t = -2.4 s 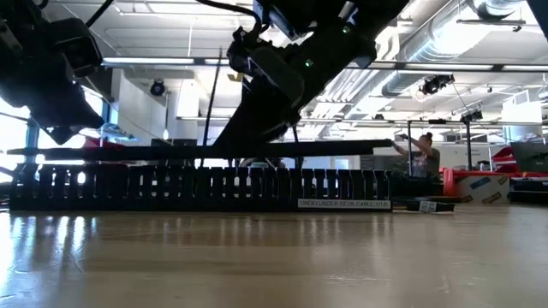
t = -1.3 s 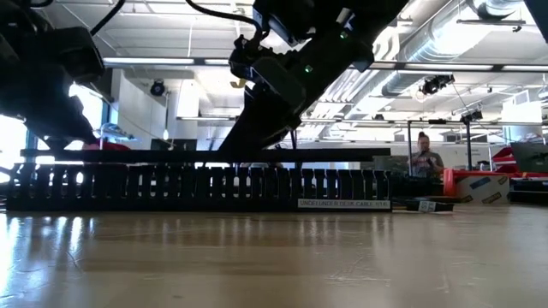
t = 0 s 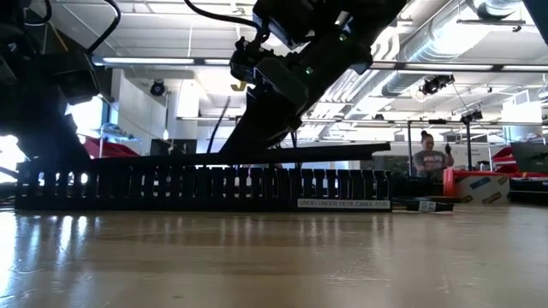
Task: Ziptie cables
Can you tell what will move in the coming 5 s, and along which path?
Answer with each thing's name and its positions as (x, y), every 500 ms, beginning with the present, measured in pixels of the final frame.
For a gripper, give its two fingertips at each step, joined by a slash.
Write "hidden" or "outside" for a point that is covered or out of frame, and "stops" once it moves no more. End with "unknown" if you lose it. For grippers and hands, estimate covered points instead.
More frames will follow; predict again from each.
long black tray lid: (204, 158) (205, 162) (207, 165) (205, 167) (203, 163) (201, 149) (194, 161) (194, 157) (200, 167) stops
black zip tie: (211, 140) (213, 138) (215, 135) (211, 130) (208, 129) (209, 141) (208, 147) (210, 138) (213, 129) (211, 119) (210, 112)
black cable bundle with white tag: (225, 198) (225, 198) (224, 198) (220, 197) (216, 197) (218, 197) (216, 197) (216, 197) (215, 196) (212, 196) (211, 195)
robot's left gripper: (87, 163)/(87, 163) (118, 103)/(118, 103) (128, 172)/(128, 172) (146, 131)/(146, 131) (170, 98)/(170, 98) (143, 123)/(143, 123) (139, 158)/(139, 158) (134, 164)/(134, 164) (129, 188)/(129, 188) (156, 124)/(156, 124) (167, 119)/(167, 119)
robot's right gripper: (222, 157)/(227, 161) (225, 160)/(229, 164) (229, 165)/(233, 168) (228, 186)/(231, 186) (230, 164)/(233, 165) (223, 151)/(226, 154) (222, 167)/(224, 168) (222, 155)/(224, 158) (225, 174)/(227, 174) (227, 176)/(227, 176) (224, 169)/(224, 168)

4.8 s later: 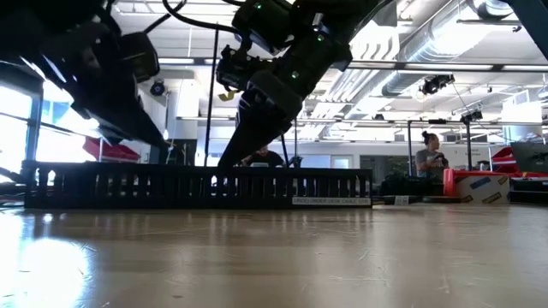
black slotted cable tray: (199, 187) (199, 187) (199, 187) (200, 187) (197, 187) (182, 185) (178, 186) stops
long black tray lid: (197, 169) (197, 169) (197, 169) (198, 169) (195, 169) (181, 163) (176, 164) stops
black zip tie: (210, 111) (209, 112) (209, 113) (209, 114) (211, 98) (206, 96) (201, 96) (198, 104) (195, 106) (195, 113) (200, 120)
black cable bundle with white tag: (211, 195) (211, 195) (211, 196) (211, 196) (210, 195) (201, 192) (198, 193) stops
robot's left gripper: (162, 146)/(162, 146) (155, 131)/(155, 131) (186, 138)/(186, 138) (226, 156)/(226, 156) (262, 191)/(262, 191) (267, 188)/(267, 188) (269, 171)/(269, 171) (244, 139)/(237, 132) (248, 151)/(240, 135) (249, 156)/(250, 147) (259, 179)/(261, 169)
robot's right gripper: (227, 175)/(227, 176) (239, 138)/(237, 138) (293, 142)/(291, 142) (295, 151)/(283, 145) (304, 183)/(291, 178) (301, 175)/(289, 172) (300, 180)/(288, 177) (300, 182)/(287, 178) (298, 183)/(286, 177) (294, 180)/(282, 175) (294, 180)/(282, 174)

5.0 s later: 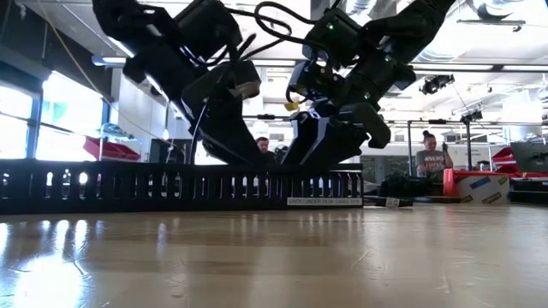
black zip tie: (200, 120) (200, 126) (188, 128) (187, 128) (190, 155) (189, 160) (186, 162) (184, 163) (184, 163) (183, 160) (179, 151)
robot's left gripper: (259, 179)/(261, 169) (256, 185)/(257, 183) (243, 153)/(233, 143) (235, 162)/(229, 147) (234, 188)/(235, 196) (228, 189)/(231, 195) (228, 191)/(230, 195) (229, 195)/(228, 202) (228, 196)/(227, 203) (224, 200)/(223, 207) (223, 198)/(220, 207)
robot's right gripper: (294, 180)/(282, 174) (294, 179)/(282, 174) (288, 176)/(279, 171) (282, 170)/(273, 166) (279, 166)/(271, 163) (279, 166)/(271, 163) (277, 168)/(268, 165) (278, 170)/(266, 166) (279, 177)/(271, 172) (279, 161)/(271, 157) (282, 200)/(273, 193)

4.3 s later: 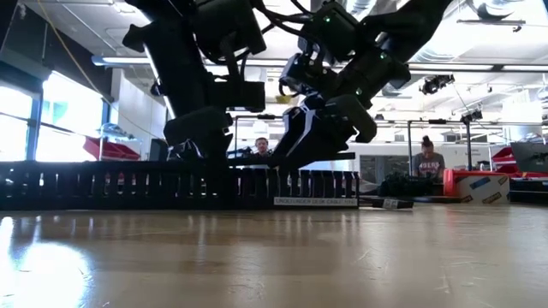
black slotted cable tray: (173, 188) (172, 187) (172, 185) (171, 184) (185, 183) (198, 181) (209, 182) (215, 185) (217, 188) (208, 187) (228, 187)
long black tray lid: (171, 163) (170, 163) (170, 163) (169, 163) (182, 162) (195, 161) (205, 162) (211, 166) (213, 169) (205, 170) (224, 171)
black zip tie: (184, 163) (180, 155) (177, 146) (173, 137) (189, 137) (205, 137) (215, 139) (216, 144) (218, 144) (218, 123) (226, 101)
black cable bundle with white tag: (193, 197) (193, 195) (192, 193) (191, 192) (203, 189) (215, 187) (225, 188) (232, 193) (234, 197) (223, 196) (243, 196)
robot's left gripper: (226, 198)/(225, 205) (225, 199)/(223, 207) (219, 179)/(211, 186) (218, 162)/(206, 162) (255, 136)/(256, 132) (248, 191)/(249, 191) (264, 176)/(264, 177) (261, 182)/(262, 182) (264, 175)/(264, 176) (214, 116)/(214, 115) (171, 179)/(171, 179)
robot's right gripper: (278, 169)/(269, 164) (280, 188)/(271, 182) (279, 198)/(270, 193) (281, 201)/(272, 195) (281, 202)/(273, 196) (283, 197)/(273, 191) (316, 160)/(305, 159) (322, 193)/(303, 190) (313, 123)/(303, 130) (328, 180)/(330, 182) (329, 172)/(331, 174)

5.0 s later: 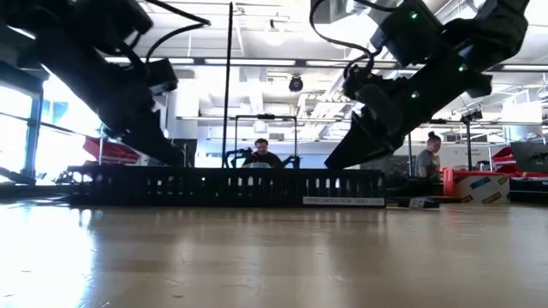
black slotted cable tray: (228, 187) (234, 187) (240, 187) (245, 187) stops
long black tray lid: (224, 171) (231, 171) (238, 171) (243, 171) stops
black zip tie: (226, 101) (230, 103) (234, 105) stops
black cable bundle with white tag: (243, 196) (249, 196) (255, 196) (260, 196) stops
robot's left gripper: (171, 179)/(171, 179) (120, 135)/(120, 135) (86, 192)/(86, 192) (92, 178)/(92, 178) (151, 113)/(151, 113) (165, 90)/(165, 90) (136, 85)/(136, 85) (139, 96)/(139, 96) stops
robot's right gripper: (329, 172)/(331, 174) (386, 130)/(389, 133) (394, 195)/(401, 195) (408, 194)/(413, 192) (421, 136)/(421, 139) (424, 100)/(419, 108) (426, 97)/(421, 105) (426, 97)/(422, 106) (436, 72)/(430, 83) (453, 45)/(443, 57) (453, 55)/(443, 67)

